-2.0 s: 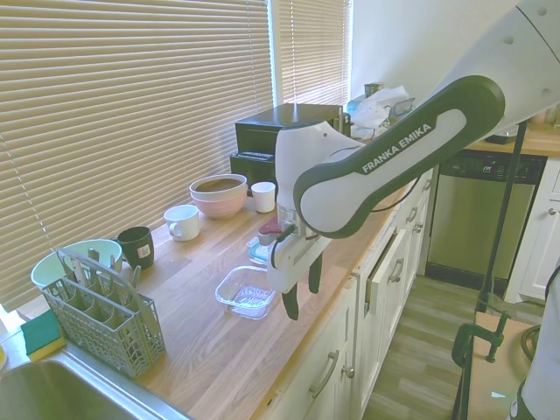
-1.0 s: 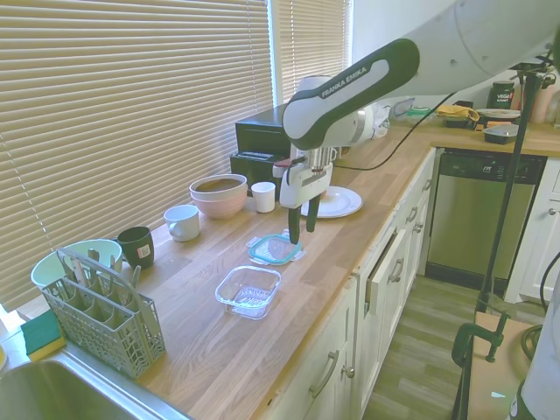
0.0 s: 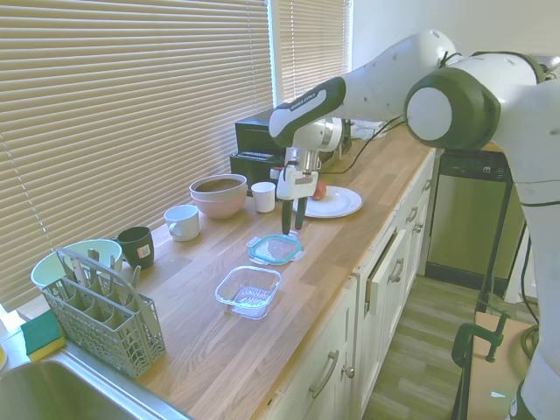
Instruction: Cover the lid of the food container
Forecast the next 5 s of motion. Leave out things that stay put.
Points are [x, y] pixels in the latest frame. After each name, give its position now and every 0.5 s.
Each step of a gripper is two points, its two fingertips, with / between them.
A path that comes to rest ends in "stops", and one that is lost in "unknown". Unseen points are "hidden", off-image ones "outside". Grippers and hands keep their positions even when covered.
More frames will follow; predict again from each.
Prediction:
clear lid with teal rim: [275, 249] [275, 249] [275, 249] [275, 249] [275, 249] [273, 251] [271, 253] [269, 255] [276, 249] [287, 243] [289, 239]
gripper: [297, 228]/[286, 233] [301, 230]/[290, 234] [293, 234]/[282, 238] [291, 235]/[280, 239] [291, 236]/[279, 239] [290, 238]/[280, 241] [287, 241]/[283, 242] [284, 242]/[284, 242] [284, 231]/[284, 231] [297, 216]/[297, 216] [296, 215]/[296, 215]

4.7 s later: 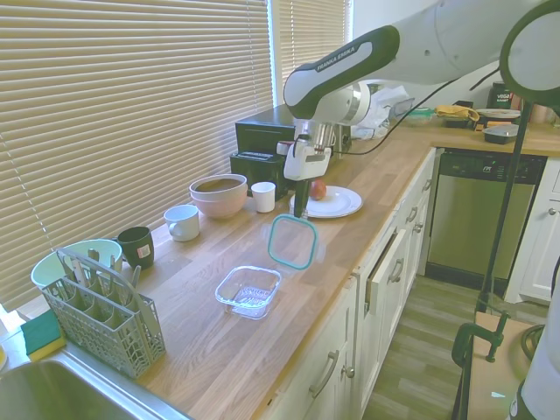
clear lid with teal rim: [292, 241] [286, 238] [275, 238] [263, 241] [257, 254] [253, 261] [252, 266] [252, 271] [251, 276] [248, 281] [249, 282]
gripper: [299, 215]/[299, 215] [291, 210]/[291, 210] [274, 211]/[274, 211] [261, 216]/[261, 216] [248, 240]/[248, 240] [239, 254]/[239, 254] [240, 278]/[240, 278] [239, 290]/[239, 290] [239, 295]/[239, 295] [235, 295]/[235, 295] [239, 298]/[239, 298]

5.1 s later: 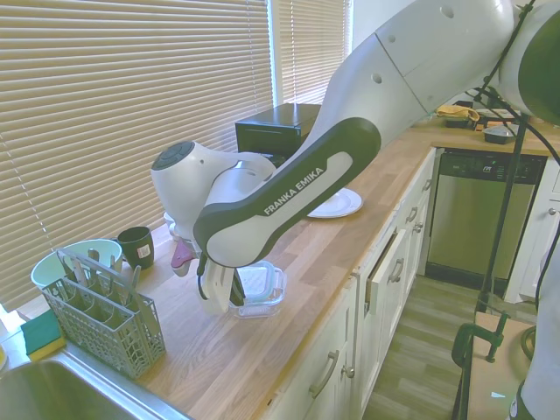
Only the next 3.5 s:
clear lid with teal rim: [249, 283] [256, 278] [259, 284] [260, 286] [261, 282] [261, 276] stops
gripper: [239, 298]/[239, 298] [248, 290]/[248, 290] [251, 296]/[251, 296] [252, 302]/[252, 302] [255, 296]/[255, 296] [253, 289]/[253, 290] [250, 277]/[248, 290] [270, 245]/[260, 265]

